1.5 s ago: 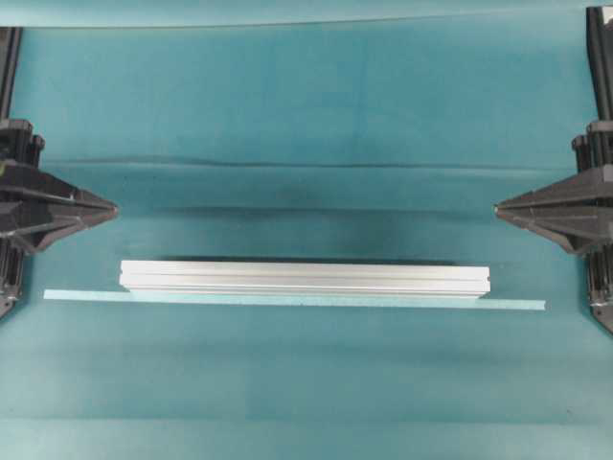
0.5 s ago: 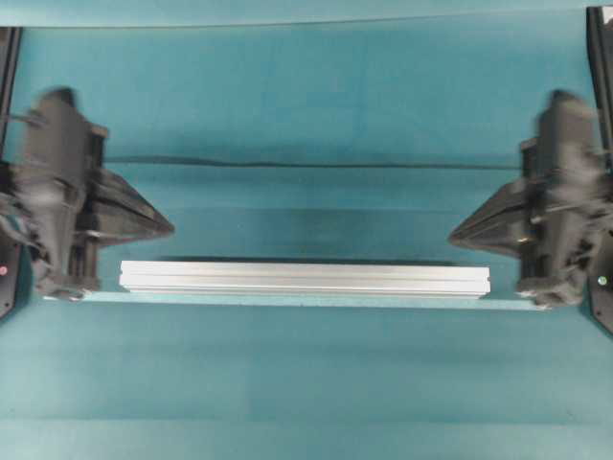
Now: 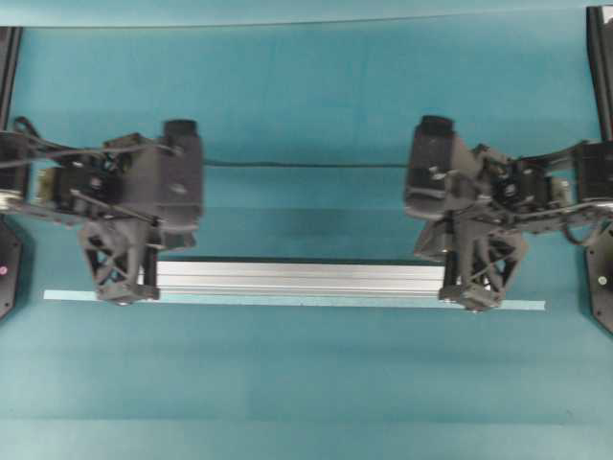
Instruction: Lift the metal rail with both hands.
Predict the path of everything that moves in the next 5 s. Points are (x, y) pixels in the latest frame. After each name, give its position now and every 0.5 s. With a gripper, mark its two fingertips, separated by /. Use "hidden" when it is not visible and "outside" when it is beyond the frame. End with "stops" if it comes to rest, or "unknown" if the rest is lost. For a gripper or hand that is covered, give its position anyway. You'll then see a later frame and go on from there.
robot's left gripper: (211, 247)/(211, 247) (221, 252)/(221, 252) (221, 238)/(215, 276) (224, 232)/(212, 296) (227, 244)/(218, 305) (226, 253)/(220, 311) (228, 255)/(222, 312) (223, 274)/(221, 295) (222, 274)/(220, 295) (217, 272)/(215, 294) (215, 262)/(213, 285)
robot's right gripper: (409, 258)/(410, 256) (407, 277)/(408, 275) (393, 293)/(395, 261) (390, 311)/(393, 249) (387, 312)/(389, 252) (389, 315)/(392, 257) (387, 317)/(389, 260) (389, 300)/(390, 276) (389, 300)/(390, 276) (385, 300)/(387, 276) (386, 292)/(387, 267)

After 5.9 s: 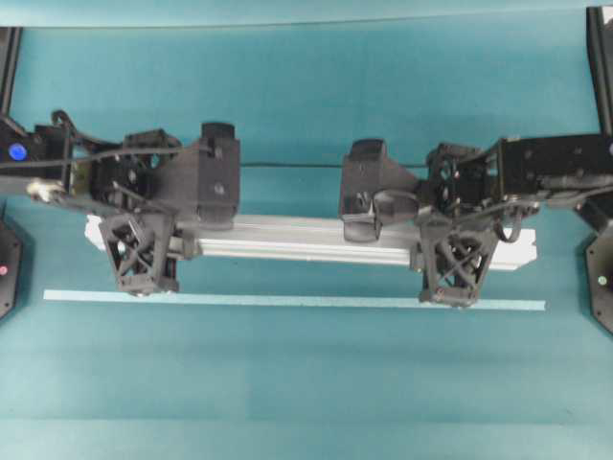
metal rail: (309, 239) (310, 221) (306, 205) (304, 196) (304, 185) (304, 175) (305, 178) (305, 205) (302, 227) (303, 244) (306, 255)
robot's left gripper: (220, 227)/(219, 253) (215, 210)/(213, 237) (202, 196)/(201, 225) (196, 186)/(195, 217) (200, 173)/(198, 206) (202, 166)/(201, 199) (201, 167)/(200, 199) (210, 197)/(209, 226) (215, 219)/(213, 244) (224, 235)/(222, 259) (229, 245)/(228, 268)
robot's right gripper: (411, 268)/(413, 240) (419, 254)/(422, 223) (420, 237)/(423, 204) (422, 233)/(424, 197) (429, 228)/(431, 191) (431, 212)/(434, 175) (430, 211)/(433, 174) (409, 235)/(411, 203) (400, 254)/(401, 224) (395, 268)/(396, 241) (389, 279)/(390, 254)

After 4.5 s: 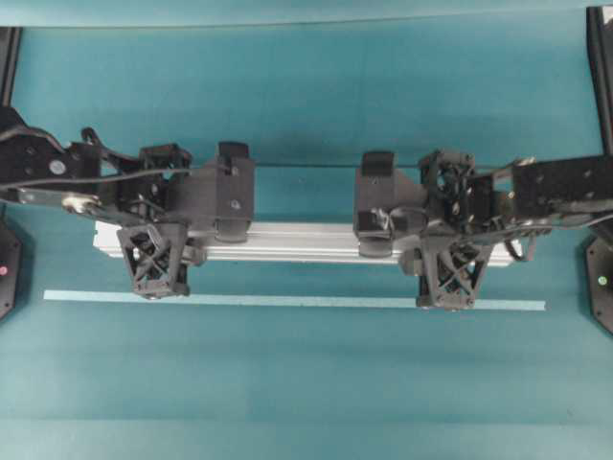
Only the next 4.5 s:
metal rail: (303, 242) (306, 254) (306, 262) (305, 270) (304, 276) stops
robot's left gripper: (223, 234)/(222, 257) (228, 245)/(227, 267) (229, 252)/(228, 274) (228, 262)/(227, 283) (228, 265)/(228, 286) (228, 274)/(228, 295) (231, 273)/(230, 294) (231, 273)/(230, 294) (234, 262)/(230, 303) (239, 250)/(230, 307)
robot's right gripper: (396, 267)/(397, 239) (389, 278)/(390, 252) (388, 284)/(389, 259) (385, 292)/(386, 267) (383, 294)/(384, 270) (382, 296)/(383, 272) (383, 299)/(383, 274) (382, 300)/(383, 275) (381, 317)/(384, 269) (378, 320)/(381, 265)

